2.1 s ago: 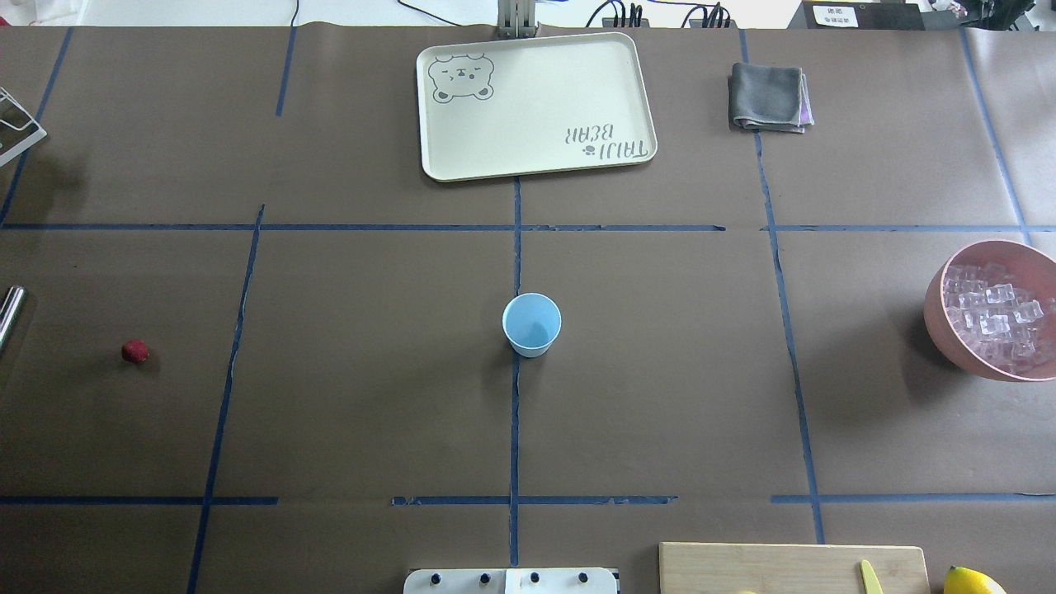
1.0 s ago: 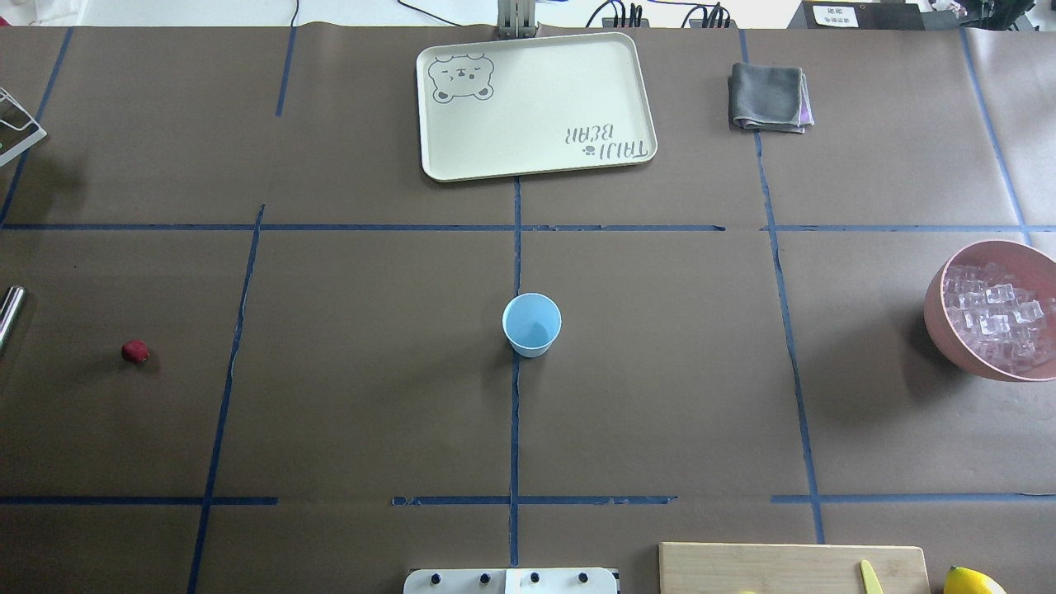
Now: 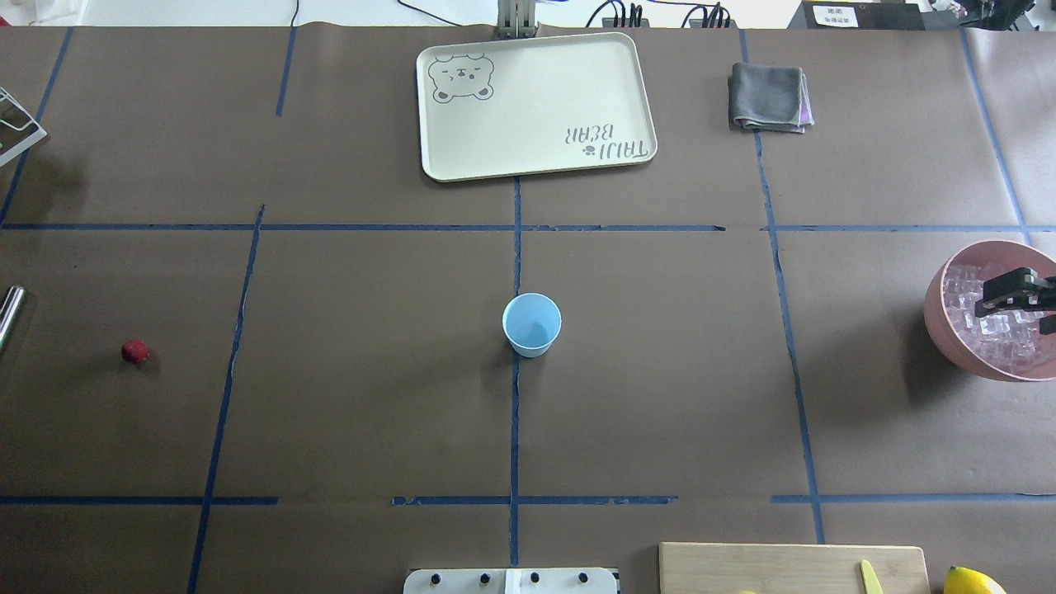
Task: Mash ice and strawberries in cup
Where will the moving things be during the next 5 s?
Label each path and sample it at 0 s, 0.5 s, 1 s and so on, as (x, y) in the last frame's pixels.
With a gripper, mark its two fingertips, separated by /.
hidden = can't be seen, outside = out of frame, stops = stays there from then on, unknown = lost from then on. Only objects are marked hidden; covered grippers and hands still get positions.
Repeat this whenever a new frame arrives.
clear ice cube: (978, 314) (978, 314) (978, 312) (897, 312) (725, 314) (552, 315) (537, 326) (530, 336) stops
robot's right gripper: (979, 310)/(1038, 326) (969, 316)/(1022, 328) (980, 319)/(998, 323) (950, 288)/(965, 292) (724, 260)/(737, 268) (542, 302)/(555, 311) (525, 311)/(538, 320) (513, 301)/(548, 324) (599, 257)/(659, 294) (825, 250)/(892, 261) (961, 275)/(1030, 265)

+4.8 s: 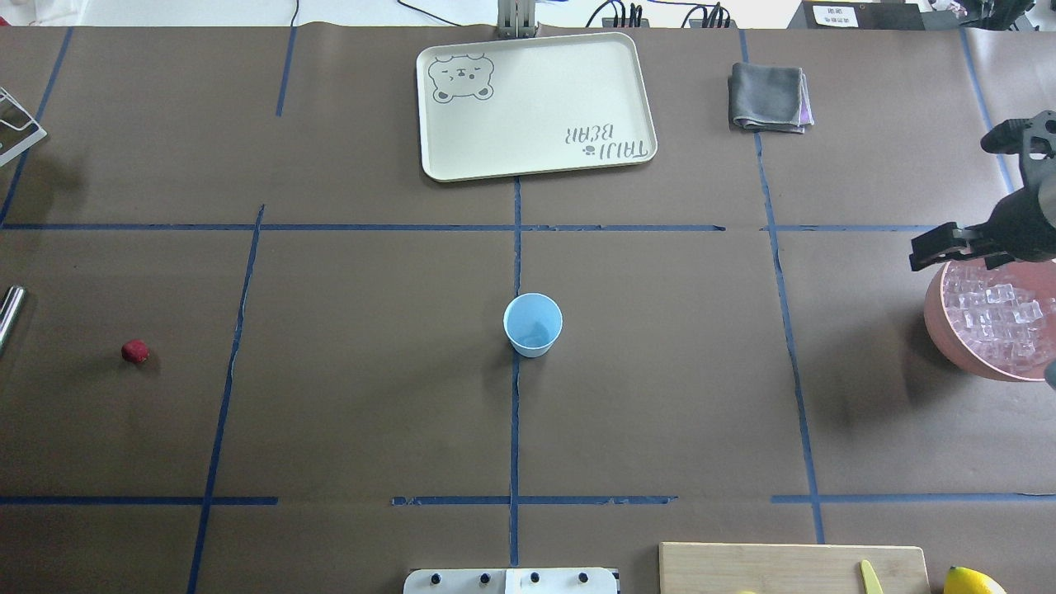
clear ice cube: (980, 289) (980, 289) (980, 289) (980, 289) (980, 289) (980, 289) (981, 288) (927, 267) (745, 260) (569, 307) (544, 323)
robot's right gripper: (916, 265)/(986, 262) (982, 283)/(1049, 270) (990, 292)/(1054, 281) (991, 298)/(1050, 289) (980, 303)/(1035, 294) (972, 294)/(1023, 285) (983, 291)/(1001, 287) (955, 258)/(970, 256) (751, 242)/(766, 246) (562, 297)/(577, 304) (538, 317)/(553, 323)

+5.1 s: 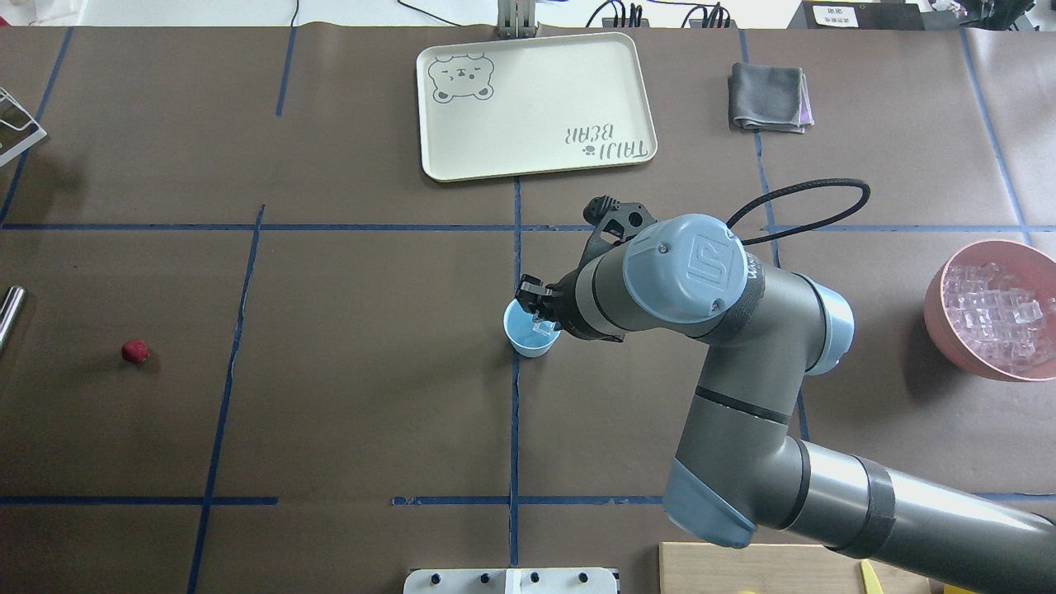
clear ice cube: (1023, 312) (1023, 312) (1023, 312) hidden (1023, 312) (1023, 312) (1023, 312) (1023, 312) (1022, 312) (1010, 313) (908, 277)
robot's right gripper: (538, 317)/(553, 323) (524, 310)/(564, 327) (576, 266)/(637, 293) (803, 251)/(868, 262) (988, 283)/outside (1021, 306)/outside (1003, 305)/outside (996, 314)/outside (992, 316)/(1044, 315) (1000, 311)/(1016, 310) (885, 260)/(900, 262)

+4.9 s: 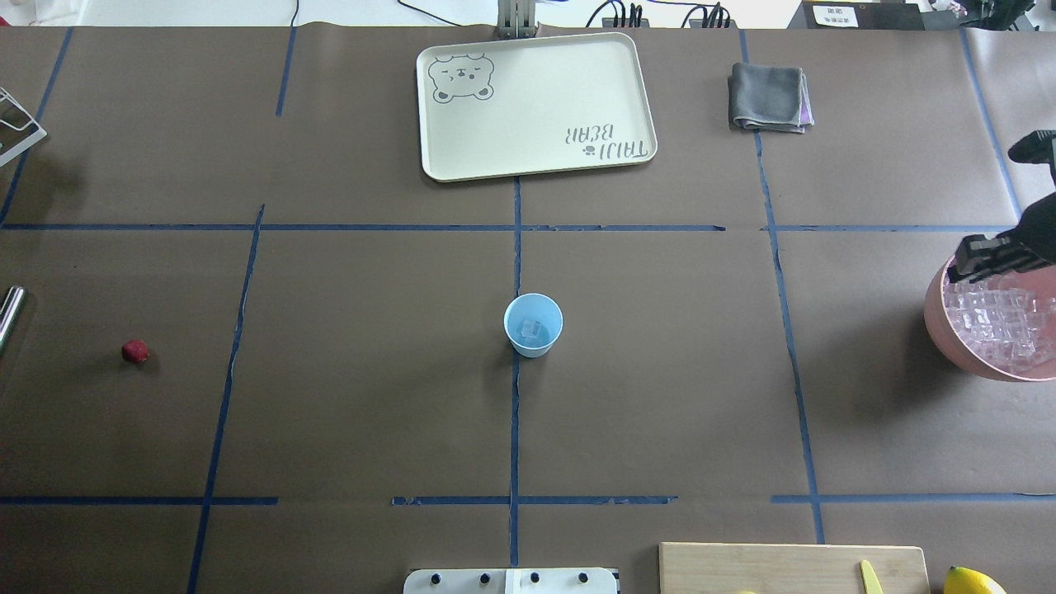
clear ice cube: (955, 277) (687, 277) (531, 288) (527, 305) (529, 315) (533, 323) stops
red strawberry: (135, 351) (135, 351) (135, 351) (135, 351) (135, 351) (135, 351) (135, 351) (135, 351) (135, 351) (135, 351) (173, 341)
robot's left gripper: outside outside outside outside outside/(4, 243) outside/(59, 268) (51, 295)/(111, 303) (92, 330)/(151, 338) (97, 344)/(152, 351) (113, 350)/(143, 354) (152, 344)/(172, 344)
robot's right gripper: (919, 267)/(933, 268) (666, 267)/(680, 274) (526, 281)/(540, 289) (517, 301)/(531, 308) (520, 314)/(537, 323) (520, 270)/(570, 299) (637, 193)/(697, 233) (677, 184)/(738, 222) stops

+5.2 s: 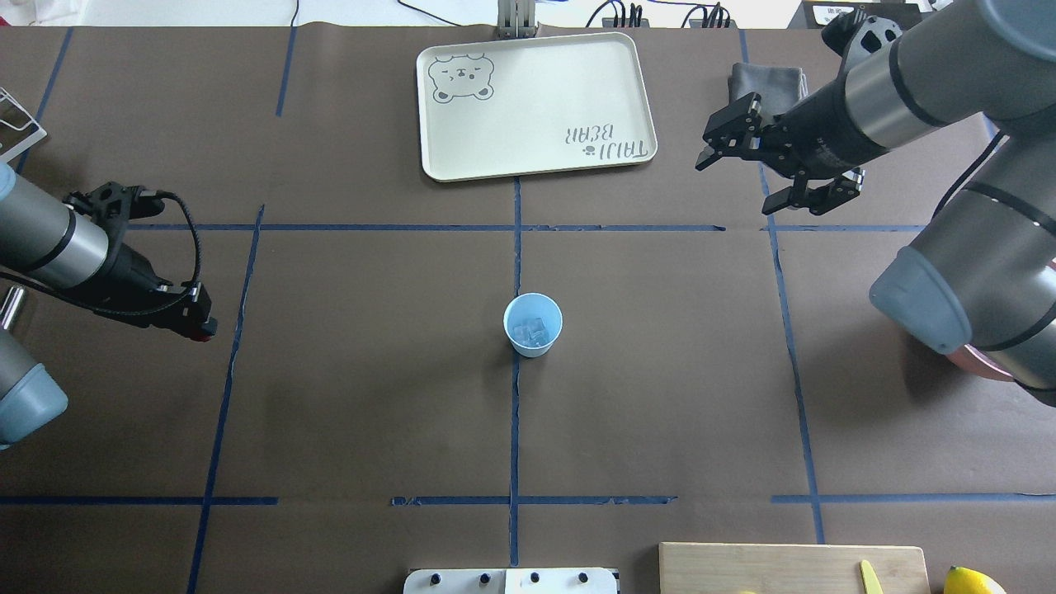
red strawberry: (205, 332) (397, 313) (476, 314) (528, 321) (536, 334) stops
robot's left gripper: (198, 329)/(218, 327) (404, 314)/(425, 306) (491, 329)/(513, 321) (522, 319)/(544, 311) (469, 297)/(529, 273) (250, 270)/(317, 260) (62, 283)/(130, 289) outside/(55, 302) outside/(31, 321) outside/(25, 332) outside/(18, 336)
robot's right gripper: (704, 164)/(765, 204) (831, 127)/(890, 164) (882, 127)/(941, 164) (886, 132)/(945, 168) (888, 135)/(948, 171) (911, 158)/(972, 185) (935, 176)/(996, 195) stops

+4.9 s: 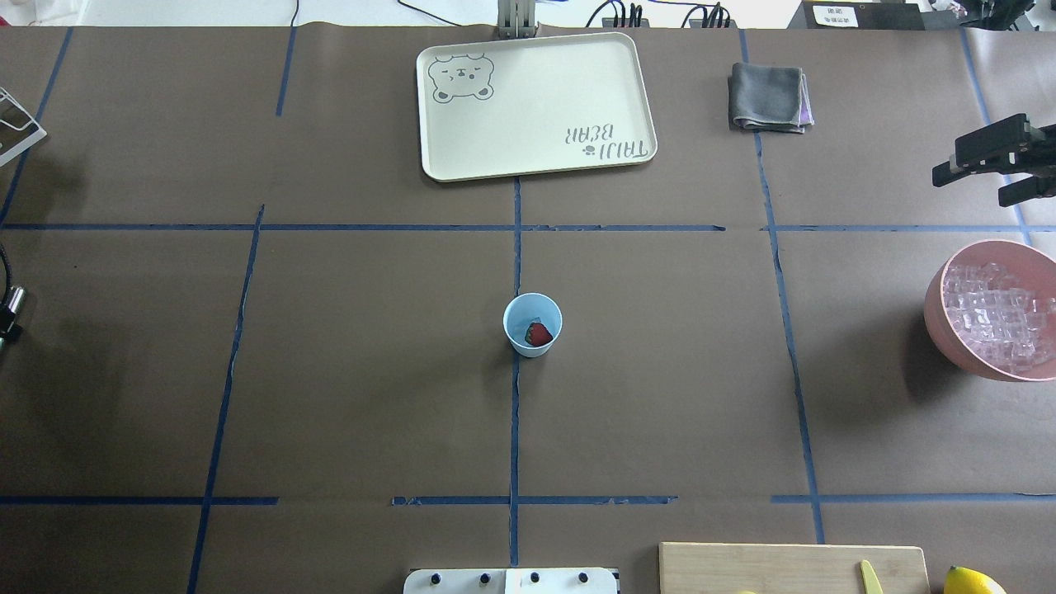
steel muddler with black tip: (0, 342) (43, 310) (166, 265) (341, 213) (468, 244) (527, 282) (555, 284) (554, 290) (551, 287) (522, 255) (375, 196)
robot's left gripper: outside/(19, 336) (49, 297)/(64, 300) (182, 200)/(195, 205) (362, 179)/(376, 190) (476, 213)/(492, 228) (532, 243)/(552, 260) (563, 251)/(582, 267) (557, 263)/(574, 278) (556, 261)/(573, 276) (522, 208)/(541, 225) (373, 155)/(394, 170)
robot's right gripper: (935, 179)/(996, 198) (935, 180)/(996, 198) (934, 182)/(995, 201) (936, 187)/(997, 206) (942, 199)/(1003, 219) (942, 206)/(1001, 226) stops

